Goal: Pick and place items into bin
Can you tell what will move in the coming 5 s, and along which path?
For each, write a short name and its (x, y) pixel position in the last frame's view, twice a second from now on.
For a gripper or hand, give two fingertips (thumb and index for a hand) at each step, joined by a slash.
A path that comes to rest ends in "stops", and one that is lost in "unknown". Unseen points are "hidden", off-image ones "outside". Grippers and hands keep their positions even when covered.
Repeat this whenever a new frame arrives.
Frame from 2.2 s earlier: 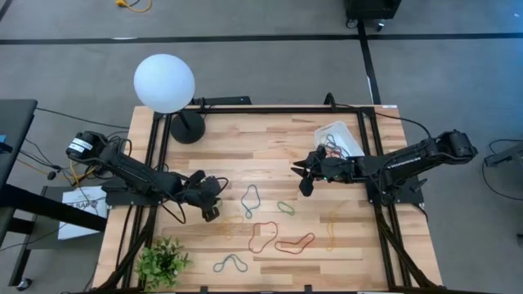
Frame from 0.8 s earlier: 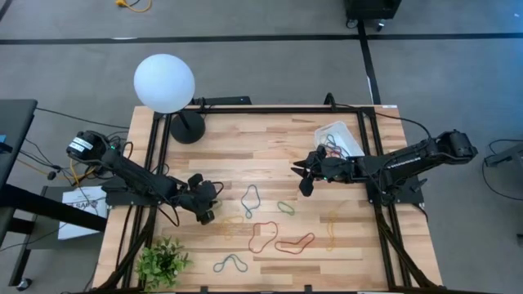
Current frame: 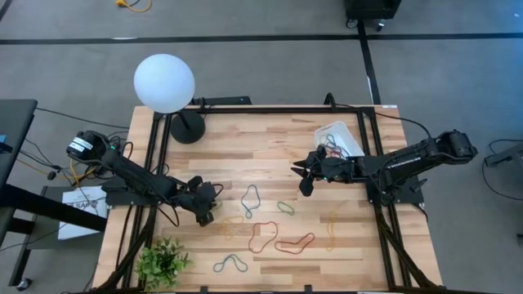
light green rubber band: (214, 205) (214, 205) (214, 205) (214, 205) (214, 205) (214, 205) (214, 205) hidden hidden (235, 194) (235, 194)
robot's left gripper: (215, 202)/(216, 205) (213, 202)/(214, 205) (211, 201)/(212, 205) (215, 205)/(215, 205) (218, 203)/(218, 203) (215, 197)/(217, 203) (215, 197)/(217, 204) (221, 201)/(221, 202) (234, 191)/(234, 191) (239, 186)/(239, 186) (240, 186)/(240, 186)
robot's right gripper: (291, 168)/(293, 164) (291, 168)/(293, 164) (291, 168)/(293, 164) (291, 168)/(293, 164) (291, 168)/(293, 164) (291, 168)/(293, 164) (291, 168)/(293, 164) (291, 168)/(293, 164) (269, 178)/(270, 173) (244, 188)/(246, 182) (242, 190)/(243, 184)

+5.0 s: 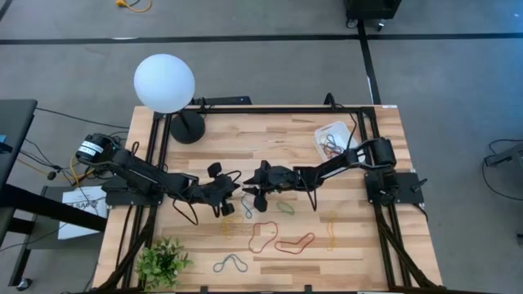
light green rubber band: (235, 194) (239, 193) (239, 193) (258, 187) (277, 180) hidden hidden hidden hidden (336, 153) (336, 153)
robot's right gripper: (242, 190)/(243, 184) (242, 189)/(243, 185) (243, 187)/(243, 187) (246, 184)/(246, 183) (273, 154)/(273, 154) (326, 139)/(326, 139) (336, 147)/(337, 147) (328, 148)/(332, 146) (315, 150)/(319, 148) (265, 189)/(266, 184) (252, 198)/(253, 194)

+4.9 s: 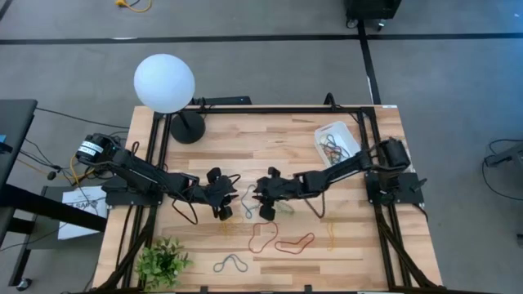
blue rubber band: (251, 200) (251, 200) (251, 200) (251, 200) (251, 200) (251, 200) (251, 200) (249, 202) (268, 185) (268, 185) (264, 188)
robot's right gripper: (253, 197)/(254, 193) (255, 192)/(257, 188) (254, 191)/(255, 187) (255, 188)/(257, 184) (253, 190)/(255, 186) (254, 189)/(256, 185) (255, 188)/(257, 185) (257, 186)/(257, 186) (306, 156)/(306, 156) (285, 167)/(286, 166) (271, 185)/(272, 177)

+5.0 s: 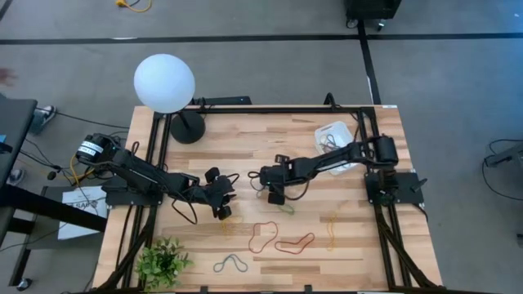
blue rubber band: (264, 188) (260, 185) (259, 188) hidden (272, 177) (306, 162) (332, 151) (333, 151) (330, 148) stops
person's hand: (13, 70)/(18, 78) (68, 28)/(73, 34) (138, 13)/(141, 21) (185, 9)/(183, 17) outside outside outside outside outside outside outside
robot's right gripper: (271, 185)/(272, 177) (269, 187)/(270, 182) (265, 202)/(265, 201) (259, 200)/(259, 200) (269, 188)/(269, 188) (321, 142)/(321, 142) (343, 137)/(343, 137) (338, 139)/(340, 136) (329, 136)/(332, 132) (297, 184)/(299, 179) (290, 213)/(292, 209)

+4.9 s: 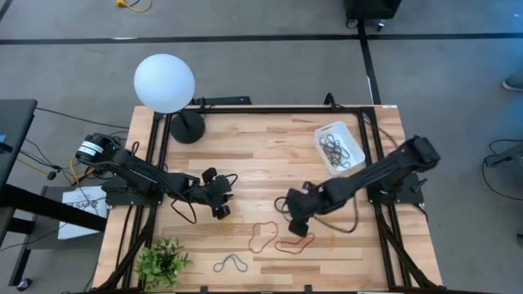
green rubber band: (285, 207) hidden hidden hidden hidden hidden hidden hidden hidden hidden (341, 150)
robot's right gripper: (291, 213)/(293, 209) (287, 207)/(289, 203) (286, 207)/(288, 203) (285, 206)/(287, 202) (285, 206)/(287, 202) (283, 204)/(285, 200) (283, 208)/(285, 204) (284, 203)/(284, 202) (322, 153)/(322, 153) (339, 142)/(339, 142) (340, 140)/(340, 140)

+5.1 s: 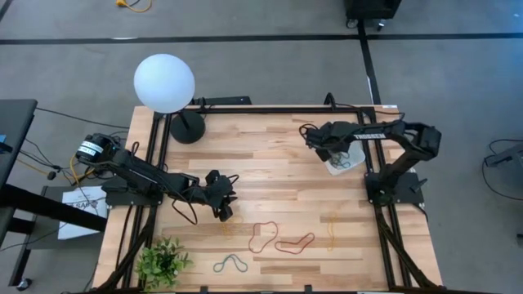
yellow rubber band: (231, 225) (231, 225) (231, 225) (231, 225) (231, 225) (231, 225) (229, 225) (228, 225) (230, 221) (243, 211) (253, 203)
robot's left gripper: (236, 194)/(237, 197) (236, 194)/(237, 197) (236, 194)/(237, 197) (235, 204)/(236, 207) (227, 217)/(227, 221) (224, 217)/(224, 221) (225, 217)/(225, 220) (224, 218)/(224, 221) (233, 212)/(233, 212) (248, 198)/(248, 198) (260, 197)/(260, 197)
robot's right gripper: (340, 141)/(340, 141) (340, 141)/(340, 141) (338, 141)/(341, 138) (321, 151)/(324, 147) (289, 196)/(289, 192) (290, 221)/(288, 216) (290, 217)/(289, 213) (268, 213)/(267, 208) (265, 202)/(265, 197) stops

